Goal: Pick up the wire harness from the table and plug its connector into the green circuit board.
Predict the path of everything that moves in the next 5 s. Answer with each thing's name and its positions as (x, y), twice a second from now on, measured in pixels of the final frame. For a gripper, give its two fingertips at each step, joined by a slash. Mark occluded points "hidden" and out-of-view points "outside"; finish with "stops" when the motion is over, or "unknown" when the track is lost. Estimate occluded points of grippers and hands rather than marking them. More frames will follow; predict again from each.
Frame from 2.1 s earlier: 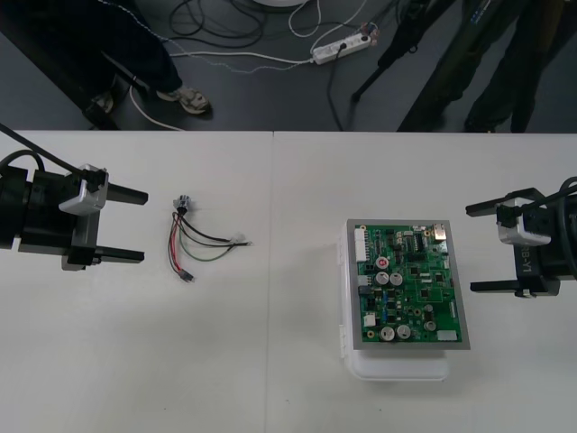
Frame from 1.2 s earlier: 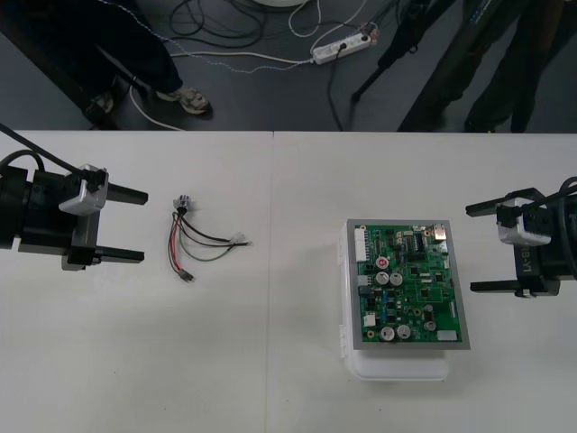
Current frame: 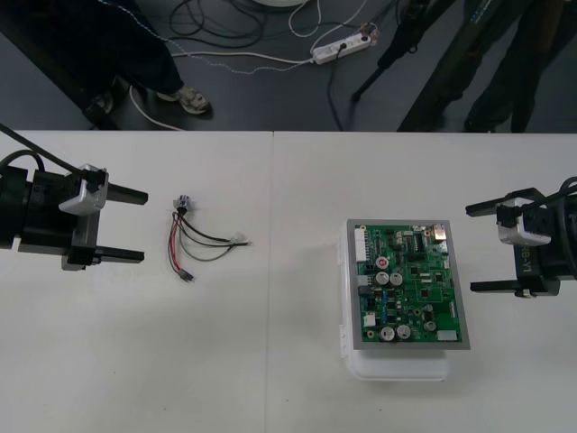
robot's left gripper: (137, 257)/(143, 207) (137, 257)/(143, 207) (137, 257)/(143, 207) (143, 275)/(147, 226) (138, 273)/(143, 224) (127, 264)/(134, 214) (113, 243)/(123, 191) (102, 222)/(119, 171) (95, 217)/(121, 172) (92, 209)/(126, 175) (98, 202)/(139, 181)
robot's right gripper: (471, 278)/(467, 212) (471, 278)/(467, 212) (471, 278)/(467, 212) (471, 279)/(467, 213) (466, 287)/(461, 223) (457, 292)/(449, 224) (451, 293)/(441, 221) (453, 259)/(445, 187) (467, 242)/(454, 174) (441, 235)/(430, 168) (433, 234)/(423, 167)

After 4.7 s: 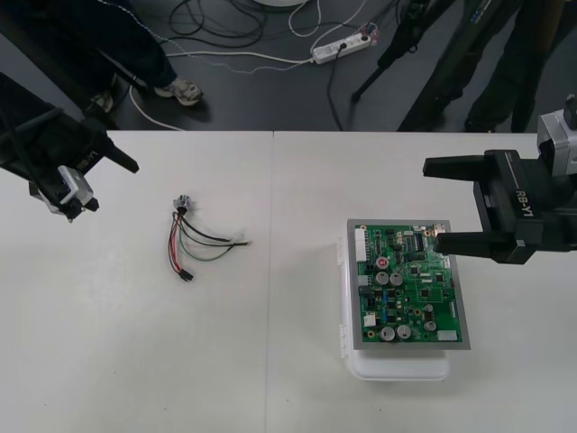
robot's left gripper: (94, 206)/(129, 175) (103, 200)/(145, 182) (111, 186)/(167, 176) (119, 175)/(173, 169) (122, 175)/(176, 170) (131, 176)/(182, 174) (139, 184)/(188, 184) (150, 191)/(197, 189) (158, 192)/(204, 188) (160, 195)/(204, 190) (157, 209)/(200, 203)
robot's right gripper: (434, 234)/(423, 167) (434, 234)/(423, 166) (432, 241)/(428, 163) (438, 239)/(434, 161) (442, 237)/(433, 162) (449, 237)/(440, 161) (451, 241)/(441, 166) (453, 253)/(444, 178) (453, 257)/(445, 177) stops

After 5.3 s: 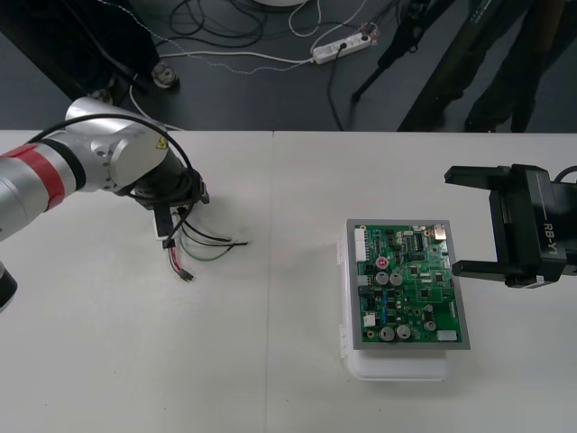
wire harness: (202, 236) (202, 236) (202, 236) (202, 236) (203, 236) (203, 236) (204, 236) (192, 230) (182, 226) (173, 214) (175, 203)
robot's left gripper: (157, 209)/(200, 204) (161, 211)/(204, 209) (163, 210)/(200, 208) (173, 209)/(188, 208) (173, 209)/(188, 208) (186, 206)/(201, 206) (183, 204)/(198, 204) (170, 198)/(186, 195) (159, 195)/(175, 188) (143, 185)/(158, 171) (135, 206)/(149, 187)

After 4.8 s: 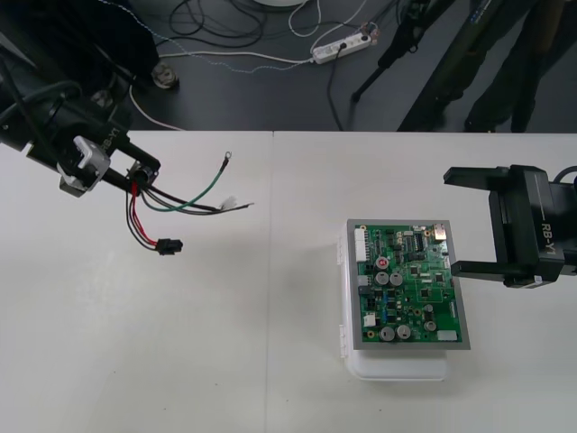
wire harness: (177, 202) (171, 204) (183, 206) (193, 192) (215, 204) (253, 235) (297, 283) (336, 317) (352, 323) (365, 314) (366, 312)
robot's left gripper: (138, 192)/(152, 174) (127, 224)/(138, 202) (140, 243)/(149, 219) (164, 246)/(169, 222) (193, 268)/(197, 245) (229, 306)/(238, 282) (264, 376)/(278, 350) (296, 425)/(312, 398) (309, 431)/(326, 405) (321, 425)/(338, 404) (322, 425)/(339, 403)
robot's right gripper: (453, 258)/(446, 177) (453, 258)/(446, 177) (453, 258)/(446, 177) (452, 259)/(445, 177) (449, 263)/(440, 180) (446, 266)/(435, 183) (445, 267)/(433, 185) (445, 267)/(433, 184) (442, 270)/(430, 187) (456, 272)/(440, 187) (467, 258)/(438, 178)

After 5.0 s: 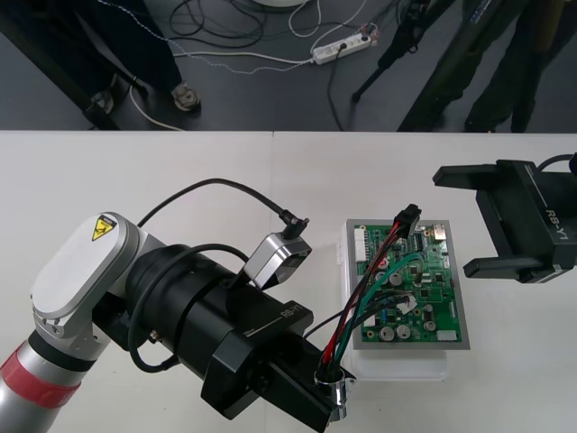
wire harness: (366, 312) (366, 312) (366, 312) (366, 312) (366, 312) (366, 312) (369, 314) (371, 313) (374, 311) (377, 308) (378, 307)
robot's left gripper: (322, 425)/(339, 403) (322, 424)/(339, 403) (322, 424)/(339, 403) (322, 424)/(339, 403) (322, 424)/(339, 403) (322, 424)/(339, 403) (322, 424)/(339, 403) (322, 424)/(339, 403) (322, 424)/(339, 403) outside/(352, 388) outside/(352, 387)
robot's right gripper: (467, 258)/(438, 178) (456, 246)/(419, 168) (454, 247)/(400, 170) (456, 267)/(386, 185) (479, 280)/(379, 202) (481, 279)/(374, 205) (480, 260)/(393, 204) (439, 234)/(426, 225) stops

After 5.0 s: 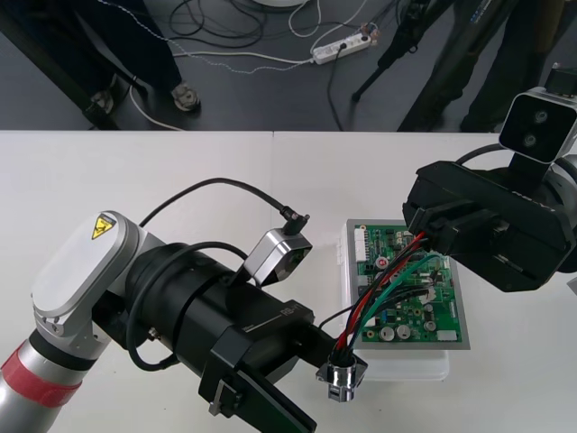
wire harness: (378, 307) (371, 291) (381, 276) (388, 269) (389, 265) (363, 235) (362, 208) (358, 225) (347, 235) (343, 238) (338, 241)
robot's left gripper: outside/(352, 387) (292, 407)/(336, 352) (259, 365)/(298, 317) (248, 314)/(276, 275) (247, 279)/(262, 238) (242, 259)/(250, 207) (238, 253)/(248, 178) (246, 237)/(259, 154) (255, 245)/(271, 157) (261, 255)/(277, 168) (276, 262)/(290, 178)
robot's right gripper: (439, 234)/(426, 225) (439, 234)/(426, 225) (450, 221)/(437, 212) (465, 220)/(453, 211) (444, 237)/(436, 226) (399, 215)/(395, 204) (389, 177)/(388, 166) (371, 195)/(372, 183) (354, 207)/(355, 197) (352, 210)/(352, 200) (343, 214)/(344, 203)

